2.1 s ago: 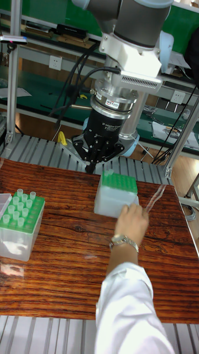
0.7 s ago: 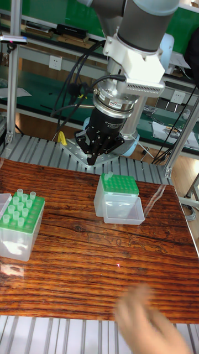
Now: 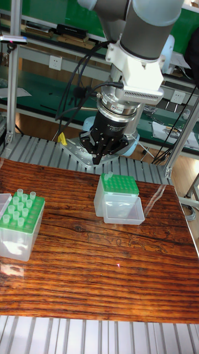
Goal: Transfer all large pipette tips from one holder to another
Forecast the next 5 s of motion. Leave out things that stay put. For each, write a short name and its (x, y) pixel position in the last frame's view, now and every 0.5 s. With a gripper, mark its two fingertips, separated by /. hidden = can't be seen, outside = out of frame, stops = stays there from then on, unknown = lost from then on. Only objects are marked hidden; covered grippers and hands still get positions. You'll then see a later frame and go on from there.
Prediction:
black two-finger gripper: (95, 163)/(98, 164) (95, 169)/(98, 170) (96, 175)/(99, 175) (101, 174)/(105, 175) (107, 174)/(110, 175) (112, 173)/(115, 174) (119, 165)/(122, 165) (126, 156)/(129, 156) (119, 160)/(122, 161) (115, 166)/(119, 167) (113, 170)/(119, 170)

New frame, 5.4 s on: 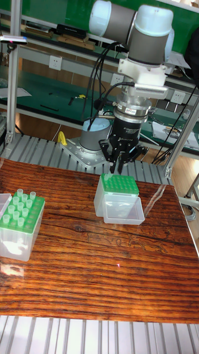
black two-finger gripper: (112, 173)/(120, 173) (107, 169)/(117, 170) (104, 169)/(114, 170) (104, 172)/(115, 174) (104, 176)/(115, 178) (104, 178)/(115, 180) (103, 178)/(113, 180) (102, 178)/(112, 180) stops

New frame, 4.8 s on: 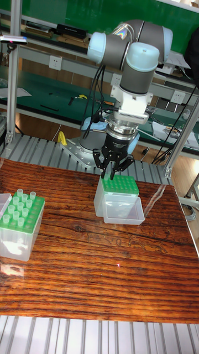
clear large pipette tip: (103, 191) (103, 191) (103, 191) (104, 190) (105, 189) (109, 183) (113, 176) (116, 167) (120, 158) (118, 147) (116, 136)
clear large pipette tip: (107, 189) (107, 189) (107, 189) (108, 188) (109, 187) (112, 187) (115, 186) (116, 185) (118, 184) stops
green-topped tip holder with clear lid: (118, 199) (118, 199) (118, 199) (118, 199) (118, 200) (118, 200) (117, 199) (118, 198) (119, 196) (120, 195) (120, 194)
black two-finger gripper: (102, 178)/(111, 179) (103, 178)/(110, 179) (103, 178)/(109, 179) (104, 177)/(110, 178) (106, 175)/(111, 176) (110, 170)/(115, 171) (114, 163)/(119, 164) (118, 154)/(123, 155) (122, 144)/(127, 146) (119, 133)/(125, 134) (117, 121)/(123, 123)

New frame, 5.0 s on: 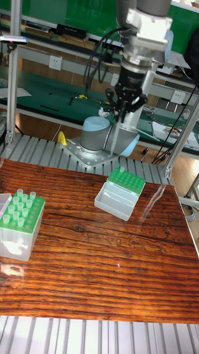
clear large pipette tip: (116, 136) (99, 138) (88, 141) (82, 145) (76, 149) (64, 156) (52, 164) (41, 172) (43, 175) (44, 177) (41, 177)
black two-finger gripper: (117, 121)/(123, 123) (99, 123)/(105, 124) (89, 126)/(95, 127) (82, 130)/(89, 131) (76, 133)/(82, 135) (64, 139)/(71, 140) (52, 145)/(59, 146) (39, 151)/(47, 151) (42, 155)/(49, 156) (42, 158)/(50, 158) (40, 158)/(47, 158)

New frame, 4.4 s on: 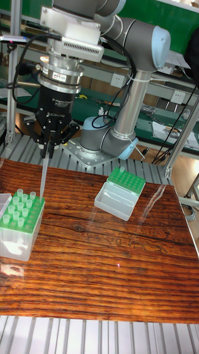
clear large pipette tip: (44, 177) (41, 177) (40, 177) (40, 178) (40, 178) (40, 179) (39, 188) (37, 199) (36, 209) (35, 217) (35, 217)
black two-finger gripper: (43, 158)/(51, 158) (40, 158)/(48, 158) (39, 158)/(47, 159) (39, 159)/(47, 159) (39, 160)/(47, 160) (39, 160)/(47, 160) (38, 160)/(47, 160) (37, 160)/(47, 160) (37, 159)/(48, 159) (41, 159)/(52, 158) (56, 158)/(66, 158)

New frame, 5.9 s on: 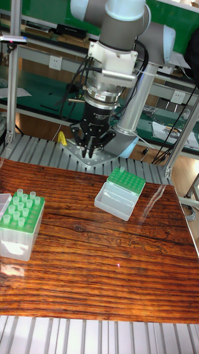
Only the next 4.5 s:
black two-finger gripper: (84, 157)/(90, 158) (79, 157)/(86, 157) (102, 158)/(108, 158) (113, 159)/(120, 159) (119, 159)/(126, 159) (122, 159)/(130, 159) (121, 162)/(129, 162) (120, 165)/(128, 165) (120, 166)/(128, 167) (120, 167)/(127, 168)

